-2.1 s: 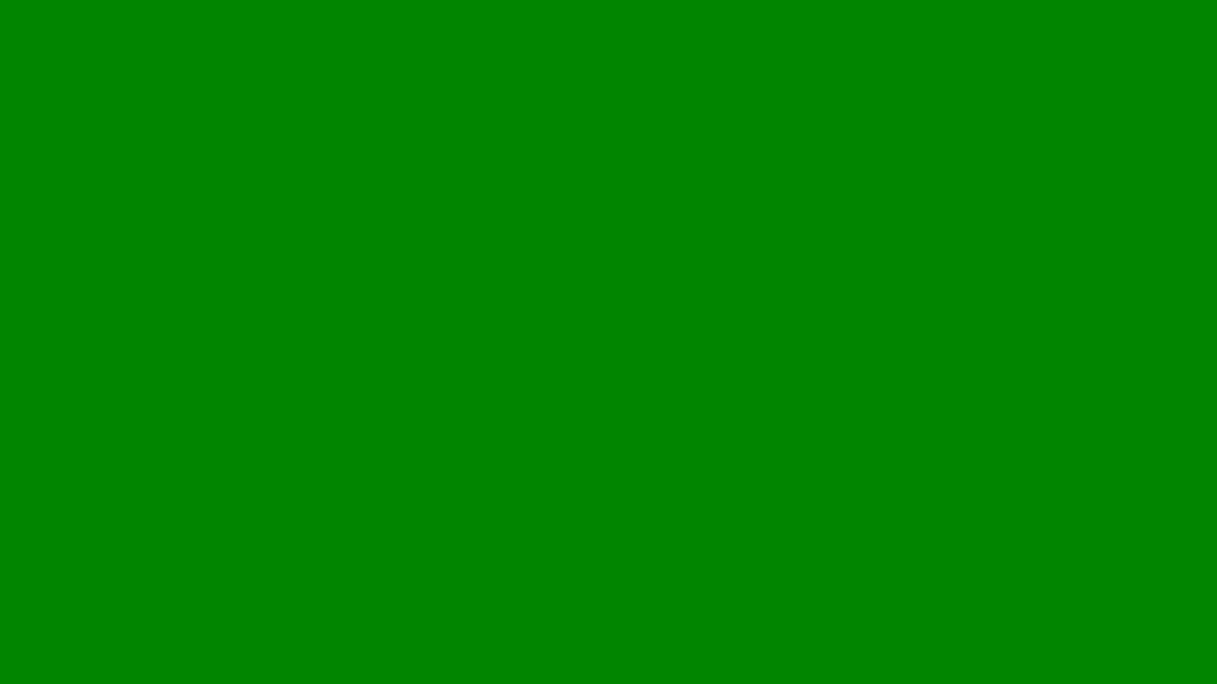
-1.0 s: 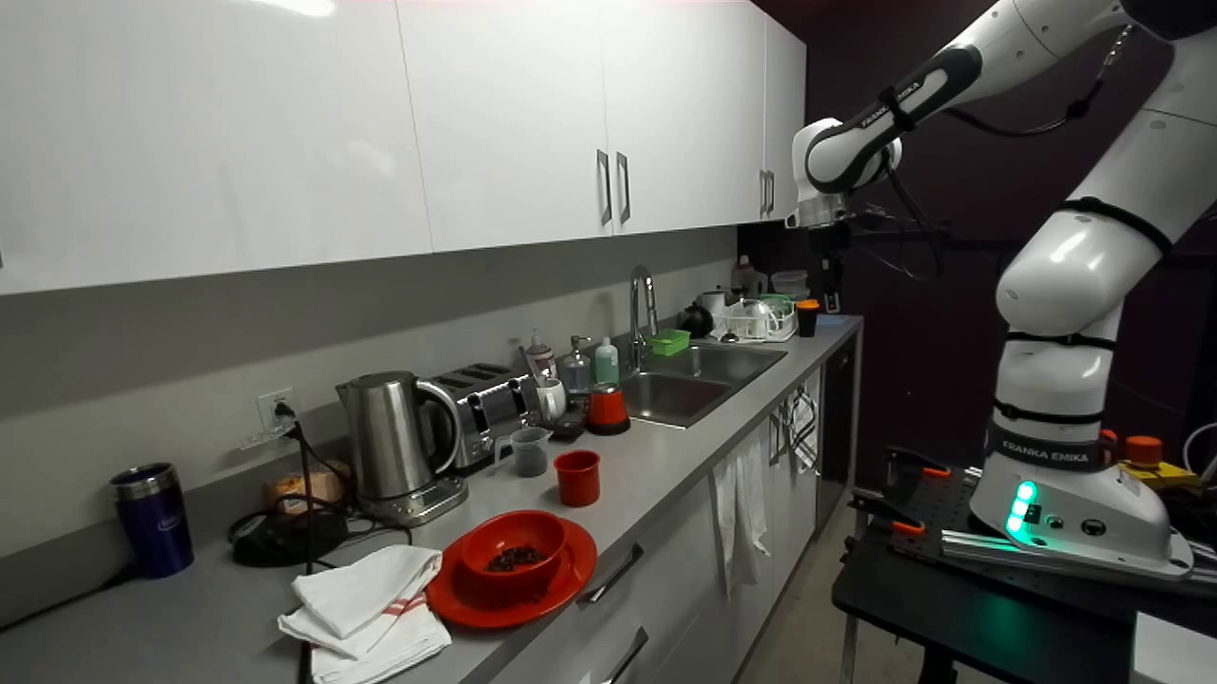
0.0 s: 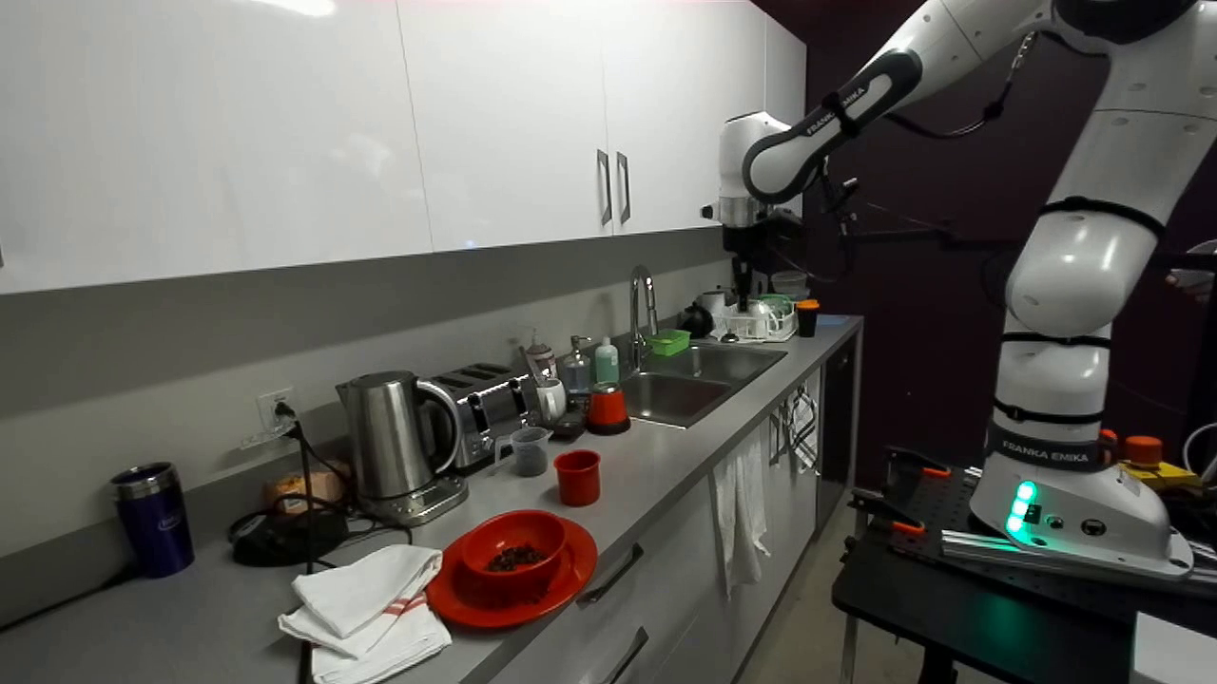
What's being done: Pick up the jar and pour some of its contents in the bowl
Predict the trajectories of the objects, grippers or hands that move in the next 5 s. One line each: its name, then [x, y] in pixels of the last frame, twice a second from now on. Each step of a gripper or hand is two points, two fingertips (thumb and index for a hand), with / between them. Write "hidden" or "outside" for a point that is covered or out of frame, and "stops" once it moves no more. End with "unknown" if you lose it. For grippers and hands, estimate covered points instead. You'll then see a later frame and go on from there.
human hand: [1202, 277]/[1183, 289] [1164, 297]/[1140, 315] [1139, 327]/[1112, 348] [1138, 360]/[1113, 379] [1152, 380]/[1124, 395] [1195, 320]/[1174, 335] outside outside outside [1177, 328]/[1147, 344] [1185, 337]/[1158, 353]
gripper: [741, 295]/[743, 311] [680, 302]/[682, 319] [634, 319]/[635, 335] [604, 341]/[605, 357] [578, 356]/[575, 374] [562, 374]/[558, 392] [561, 375]/[557, 392] [553, 393]/[551, 410] [533, 367]/[531, 383] [522, 370]/[518, 384] [520, 383]/[515, 397]

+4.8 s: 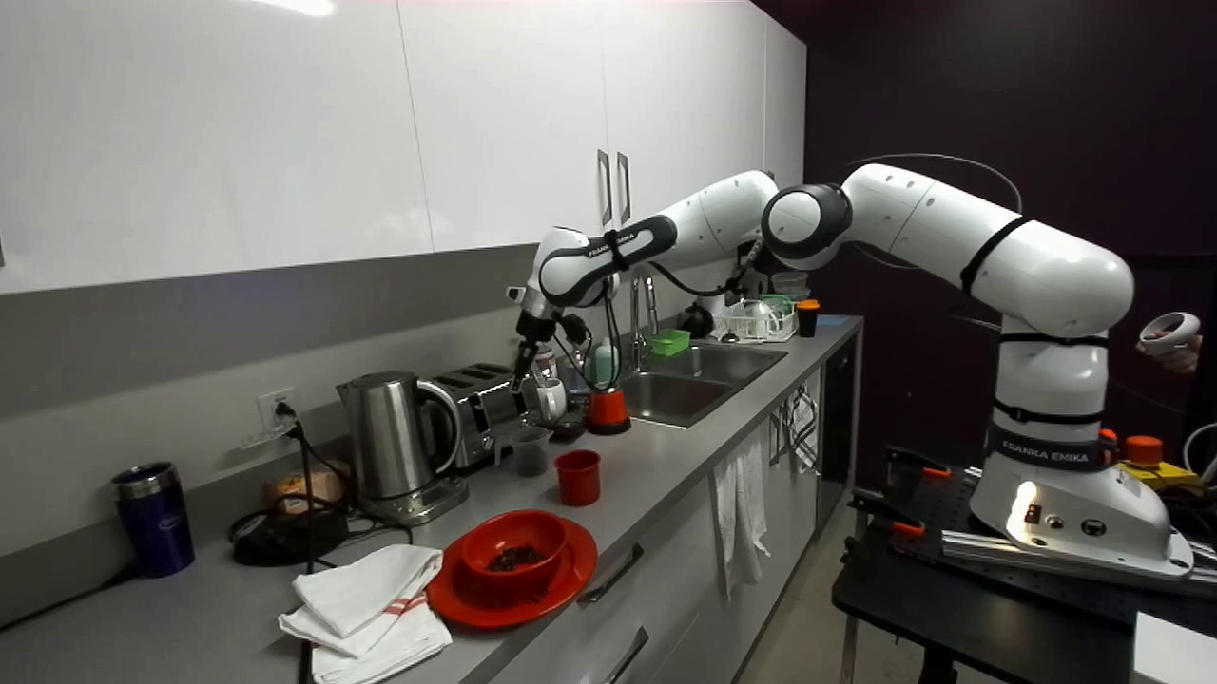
translucent plastic measuring cup: [527, 452] [527, 452] [527, 452] [527, 452] [527, 452] [527, 452] [527, 452] [525, 452] [521, 454] [510, 442] [504, 436]
human hand: [1179, 336]/[1150, 352] [1193, 338]/[1168, 355] [1206, 345]/[1188, 359] outside outside outside outside outside outside outside outside
gripper: [520, 376]/[516, 390] [519, 396]/[514, 410] [522, 407]/[517, 421] [526, 422]/[521, 436] [535, 440]/[530, 454] [536, 439]/[531, 453] [531, 442]/[529, 449] [527, 439]/[527, 440] [524, 435]/[524, 436] [513, 427]/[513, 428] [504, 424]/[503, 425]

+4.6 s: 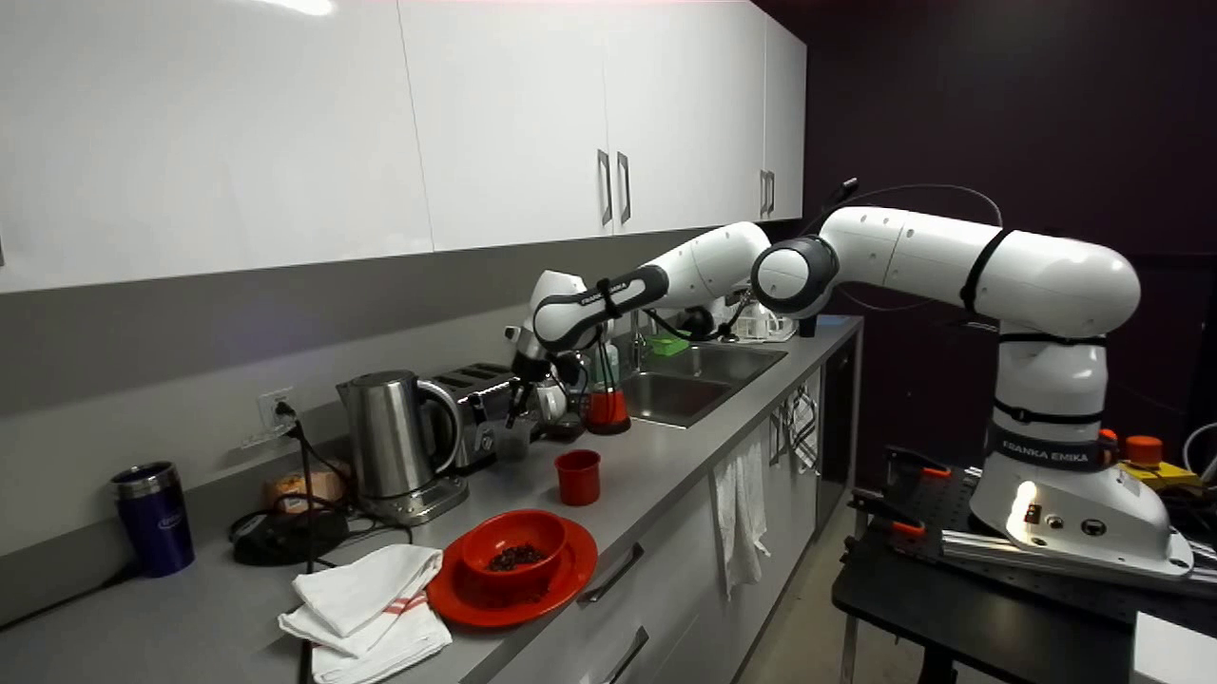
translucent plastic measuring cup: [508, 439] [503, 435] [498, 431] [482, 416] [462, 416] [462, 418] [461, 419] [470, 426] [483, 431] [494, 436] [496, 449]
gripper: [511, 426]/[510, 427] [502, 423]/[501, 424] [491, 418]/[491, 418] [478, 404]/[478, 405] [461, 404]/[461, 405] [460, 408]/[460, 409] [458, 403]/[458, 404] [471, 415]/[471, 416] [486, 416]/[486, 417] [488, 421]/[488, 422] [487, 430]/[486, 431]

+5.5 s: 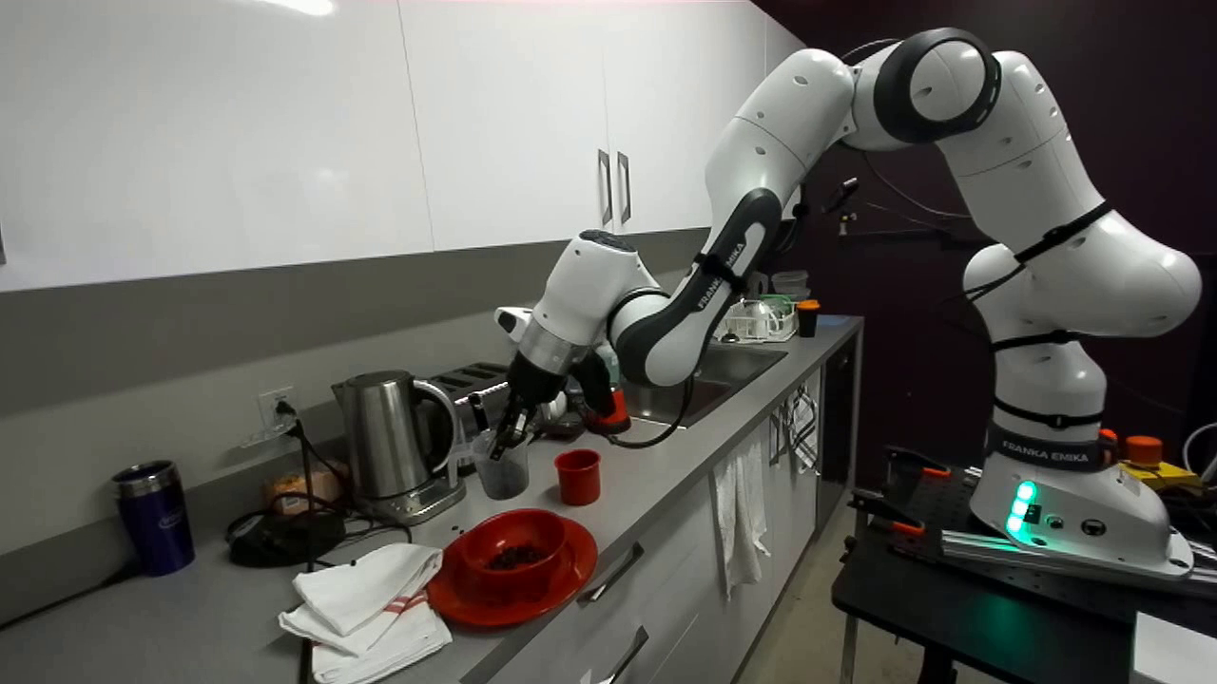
translucent plastic measuring cup: [498, 464] [481, 477] [477, 471] [477, 470] [474, 471] [472, 471] [472, 473] [470, 468] [468, 464] [470, 464] [478, 470]
gripper: [490, 454]/[490, 455] [478, 463]/[478, 464] [477, 449]/[477, 450] [480, 444]/[480, 444] [479, 444]/[479, 445] [480, 442]/[480, 441] [480, 443]/[480, 443] [479, 438]/[480, 437] [476, 430]/[477, 428] [478, 430]/[479, 428] [485, 436]/[486, 435]

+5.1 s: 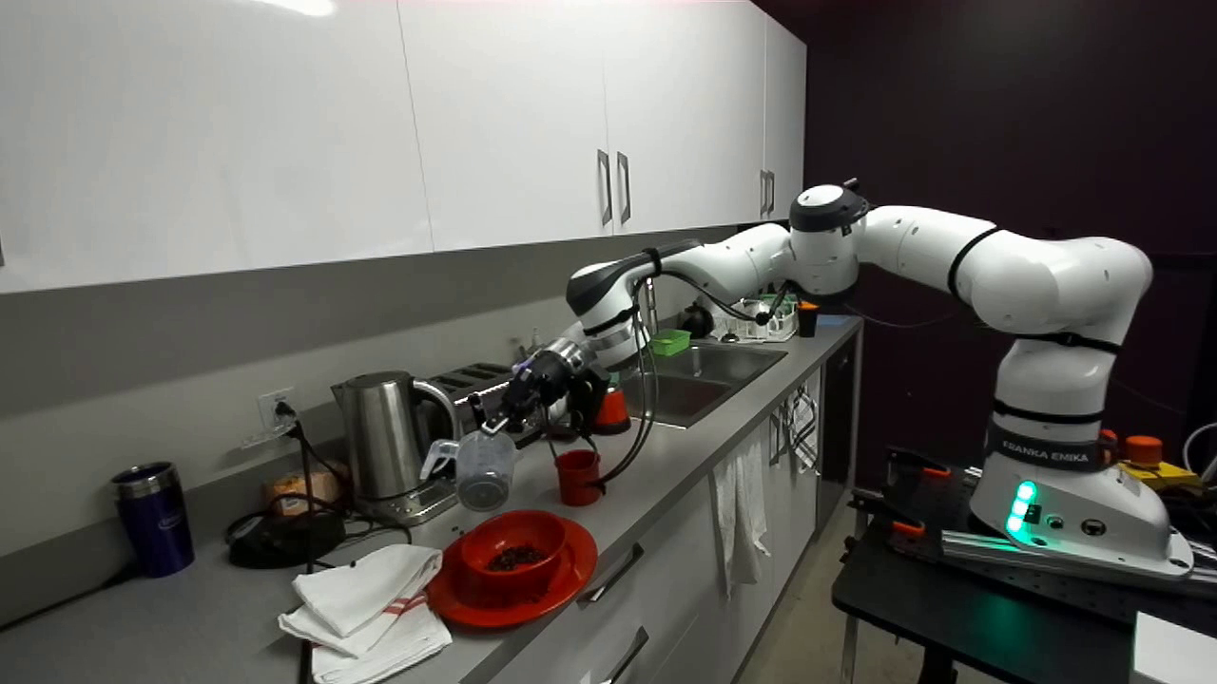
translucent plastic measuring cup: [479, 471] [493, 471] [502, 473] [508, 466] [514, 459] [519, 451] [522, 441] [519, 437] [514, 439] [510, 448] [511, 467]
gripper: [487, 437]/[488, 435] [502, 440]/[502, 438] [511, 442]/[511, 440] [513, 440]/[513, 438] [519, 429]/[520, 427] [527, 419]/[528, 417] [533, 412]/[533, 410] [529, 409]/[530, 407] [524, 410]/[524, 407] [519, 417]/[519, 415] [519, 439]/[519, 436]

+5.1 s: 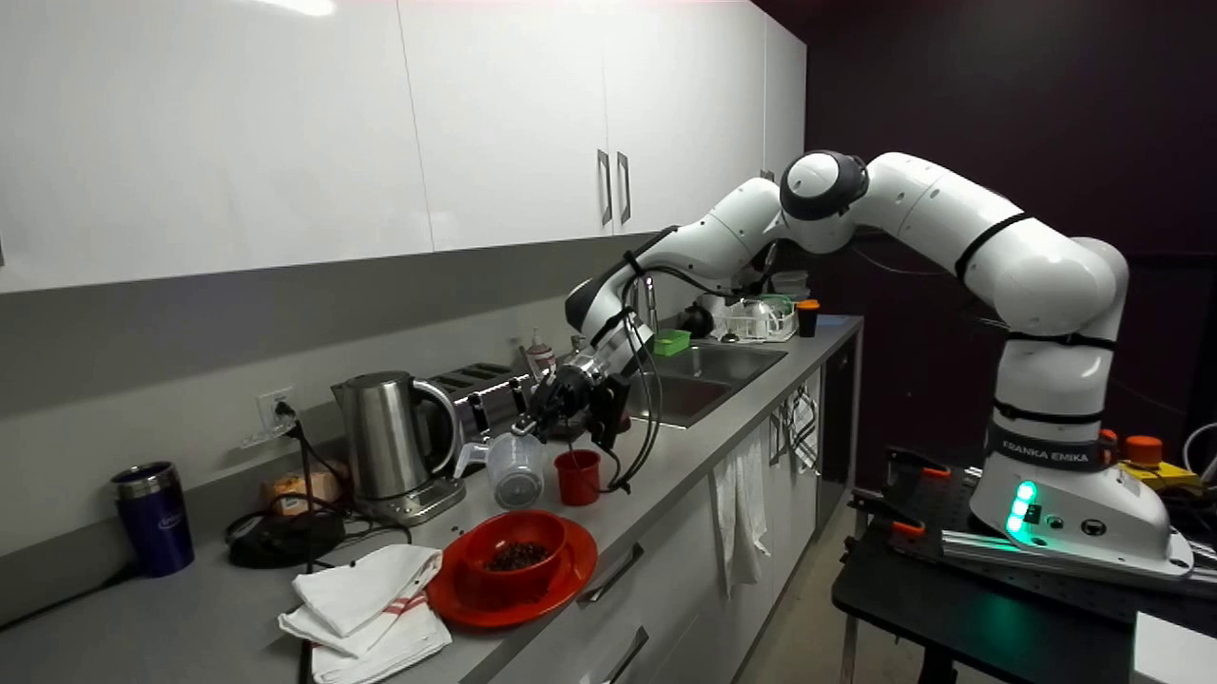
translucent plastic measuring cup: [512, 469] [509, 486] [496, 479] [492, 463] [507, 449] [522, 436] [530, 425] [528, 419] stops
gripper: [519, 442]/[519, 439] [515, 455]/[515, 453] [498, 445]/[498, 444] [492, 437]/[492, 436] [503, 423]/[503, 423] [519, 411]/[518, 411] [529, 403]/[528, 404] [522, 392]/[521, 393] stops

